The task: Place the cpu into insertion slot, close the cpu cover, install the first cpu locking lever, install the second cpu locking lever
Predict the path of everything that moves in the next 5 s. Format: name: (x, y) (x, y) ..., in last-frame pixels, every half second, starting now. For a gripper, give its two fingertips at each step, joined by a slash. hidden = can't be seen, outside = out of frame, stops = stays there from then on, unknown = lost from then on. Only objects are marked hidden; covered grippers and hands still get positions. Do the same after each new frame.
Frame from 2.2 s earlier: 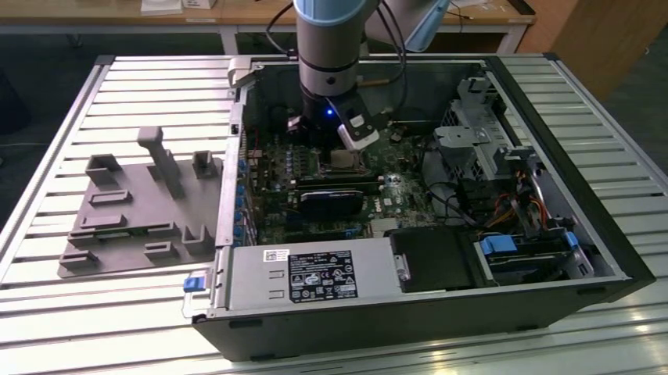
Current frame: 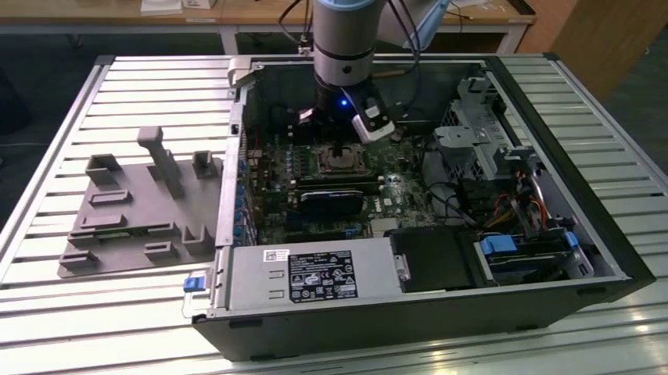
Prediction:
gripper: (337, 156)/(337, 156) (341, 156)/(341, 156) (342, 158)/(342, 158) (343, 154)/(343, 154) (343, 150)/(343, 150) (343, 149)/(343, 149) (343, 149)/(343, 149) (343, 149)/(343, 149) (339, 149)/(339, 149) (332, 150)/(332, 150) (324, 150)/(323, 150)

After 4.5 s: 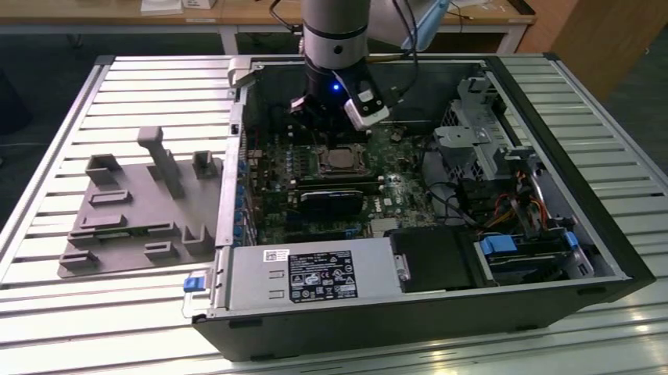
gripper: (332, 150)/(332, 150) (324, 150)/(323, 150) (316, 151)/(316, 151) (315, 150)/(315, 150) (315, 146)/(315, 146) (315, 144)/(315, 144) (309, 144)/(309, 144) (306, 140)/(306, 140) (304, 136)/(304, 136) stops

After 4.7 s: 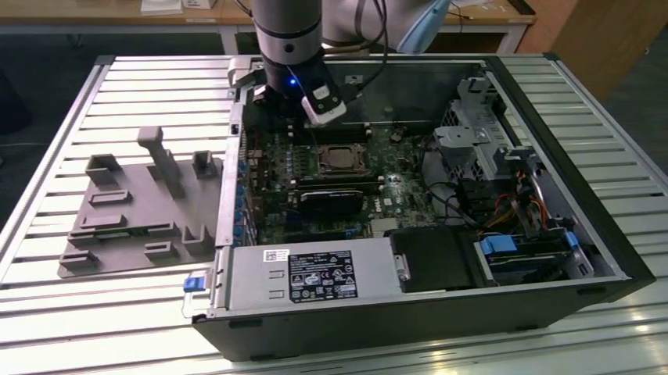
metal cpu locking lever: (312, 135) (312, 135) (312, 135) (312, 135) (312, 135) (313, 134) (316, 133) (321, 133) (329, 136) (335, 138) (335, 138)
gripper: (302, 133)/(302, 133) (302, 133)/(302, 133) (302, 132)/(302, 132) (302, 131)/(302, 131) (303, 131)/(303, 131) (307, 131)/(307, 131) (312, 130)/(312, 130) (318, 130)/(318, 130) (325, 130)/(325, 130) (332, 130)/(332, 130) (339, 130)/(338, 130)

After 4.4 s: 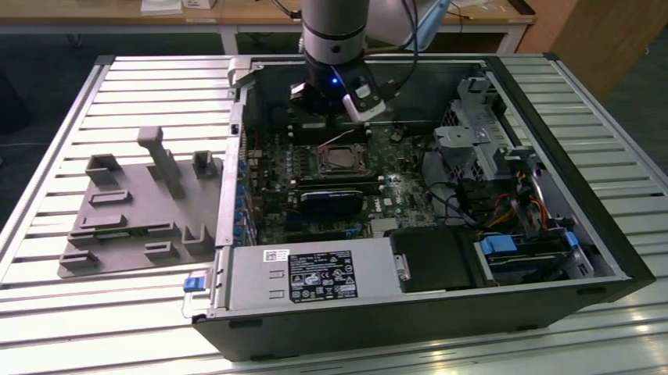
gripper: (331, 130)/(331, 130) (337, 130)/(337, 130) (339, 130)/(339, 130) (341, 131)/(341, 131) (342, 132)/(342, 132) stops

